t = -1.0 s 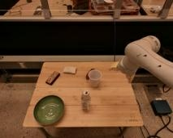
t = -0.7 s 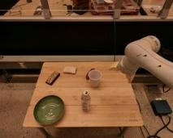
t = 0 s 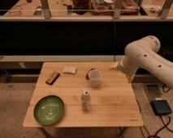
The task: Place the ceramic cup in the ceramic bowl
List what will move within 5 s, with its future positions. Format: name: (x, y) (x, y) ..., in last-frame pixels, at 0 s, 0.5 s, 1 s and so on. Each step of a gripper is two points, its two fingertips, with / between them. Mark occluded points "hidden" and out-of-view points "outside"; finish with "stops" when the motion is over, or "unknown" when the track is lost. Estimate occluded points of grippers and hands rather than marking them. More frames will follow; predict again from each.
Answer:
translucent white cup: (95, 78) (95, 78) (95, 78) (95, 78) (95, 78) (95, 78) (95, 78) (89, 79) (78, 81) (66, 97) (50, 104)
robot's right gripper: (128, 81)/(110, 70) (128, 81)/(110, 70) (122, 75)/(105, 66) (117, 75)/(101, 69) (113, 75)/(98, 69) (109, 77)/(95, 71) (105, 79)/(94, 76) (96, 80)/(93, 79) (87, 81)/(83, 81) (76, 95)/(72, 96) (61, 101)/(57, 102)

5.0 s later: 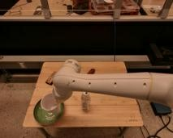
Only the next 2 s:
translucent white cup: (50, 104) (43, 105) (44, 108) (47, 107) (50, 107)
robot's right gripper: (61, 101)/(57, 102) (55, 102)/(48, 104) (60, 103)/(42, 108) (60, 102)/(41, 107) (63, 98)/(44, 102)

